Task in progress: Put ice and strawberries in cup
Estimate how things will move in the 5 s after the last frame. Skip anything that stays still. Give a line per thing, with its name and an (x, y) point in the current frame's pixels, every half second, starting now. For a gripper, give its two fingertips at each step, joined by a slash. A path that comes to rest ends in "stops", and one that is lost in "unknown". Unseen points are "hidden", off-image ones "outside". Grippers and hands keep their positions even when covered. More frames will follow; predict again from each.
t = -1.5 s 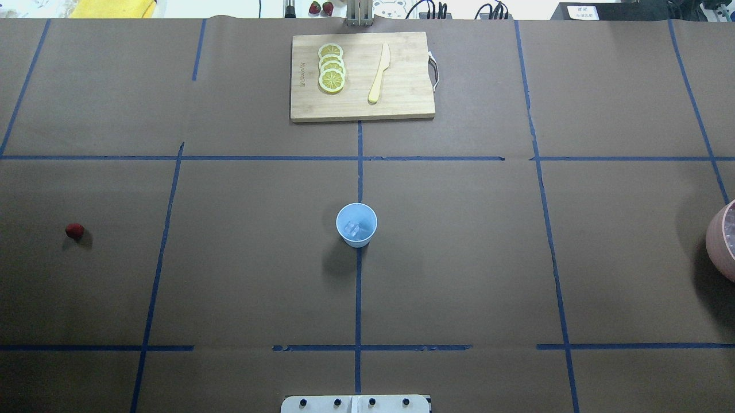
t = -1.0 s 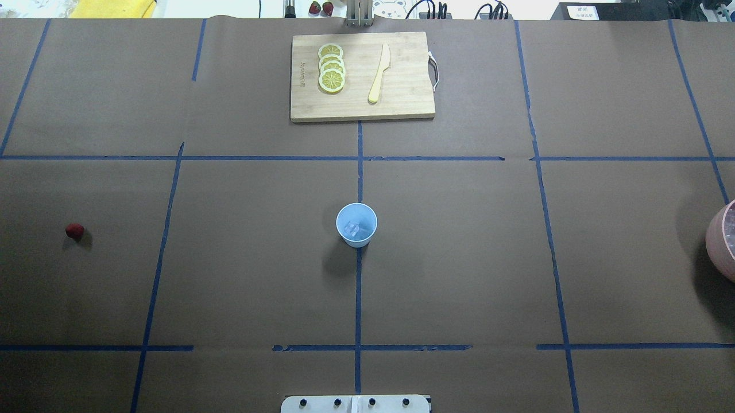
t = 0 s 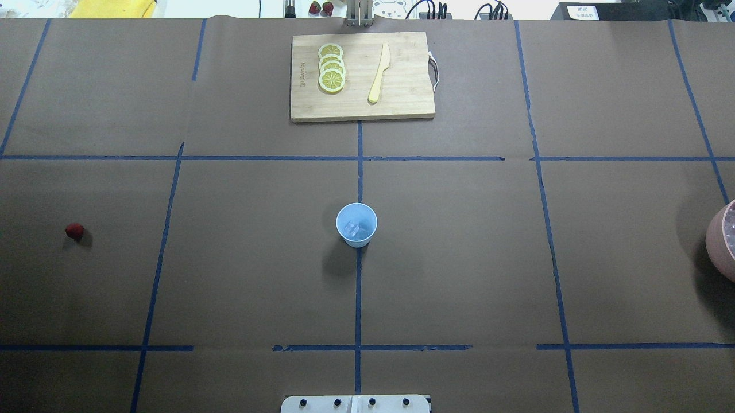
clear ice cube: hidden hidden hidden hidden hidden (644, 164) (505, 163) (422, 189) (371, 208) (358, 218) (357, 223)
robot's right gripper: outside outside outside outside outside (635, 158)/(646, 156) (498, 160)/(509, 160) (409, 190)/(420, 190) (364, 209)/(375, 210) (352, 218)/(363, 219) (344, 219)/(365, 220)

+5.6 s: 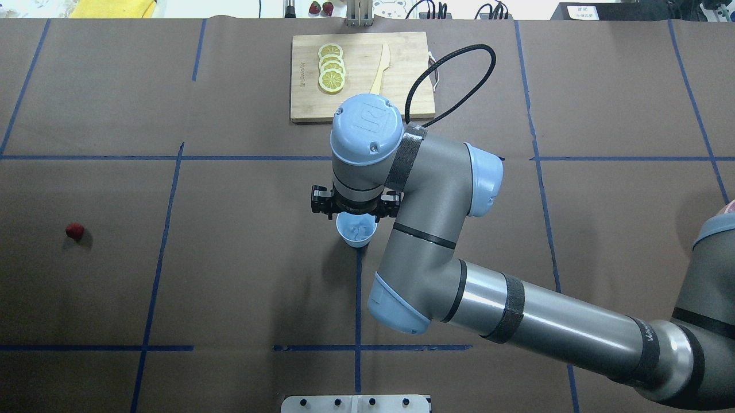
robot's left gripper: outside outside outside/(12, 184) (13, 210)/(59, 210) (51, 223)/(94, 223) (56, 224)/(99, 223) (54, 226)/(96, 226) (54, 227)/(96, 227) (55, 229)/(95, 229) (59, 231)/(93, 230) (66, 231)/(90, 231)
robot's right gripper: (330, 212)/(378, 215) (386, 183)/(436, 183) (468, 157)/(520, 150) (522, 156)/(574, 146) (552, 153)/(603, 141) stops

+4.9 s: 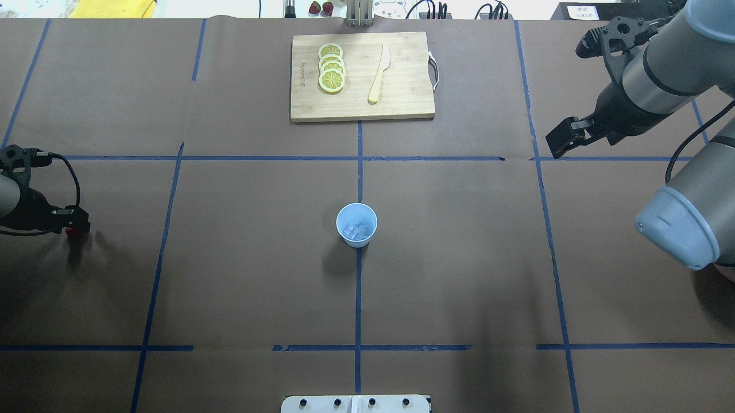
red strawberry: (75, 231) hidden hidden hidden (96, 218) (174, 208) (251, 212) (299, 205) (341, 212) (358, 216) (358, 219)
robot's left gripper: (62, 231)/(92, 231) (72, 231)/(85, 232) (61, 239)/(75, 239) (51, 231)/(66, 231) (85, 208)/(101, 208) (169, 210)/(187, 209) (264, 219)/(280, 217) (308, 219)/(324, 217) (344, 227)/(360, 224) (351, 230)/(366, 228) (352, 232)/(367, 230)
robot's right gripper: (555, 154)/(606, 141) (555, 153)/(606, 141) (554, 153)/(605, 140) (556, 152)/(607, 139) (586, 145)/(638, 135) (622, 152)/(671, 143) (639, 154)/(687, 145) stops

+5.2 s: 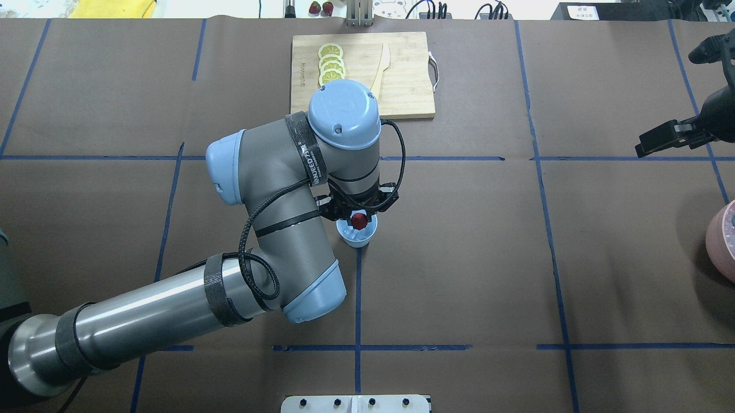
robot's left gripper: (351, 232)/(367, 230) (334, 232)/(379, 226) (275, 210)/(323, 209) (150, 172)/(203, 182) (17, 141)/(73, 154) outside outside outside outside outside outside
robot's right gripper: (639, 152)/(687, 144) (639, 152)/(687, 144) (660, 147)/(707, 138) outside outside outside outside outside outside stops

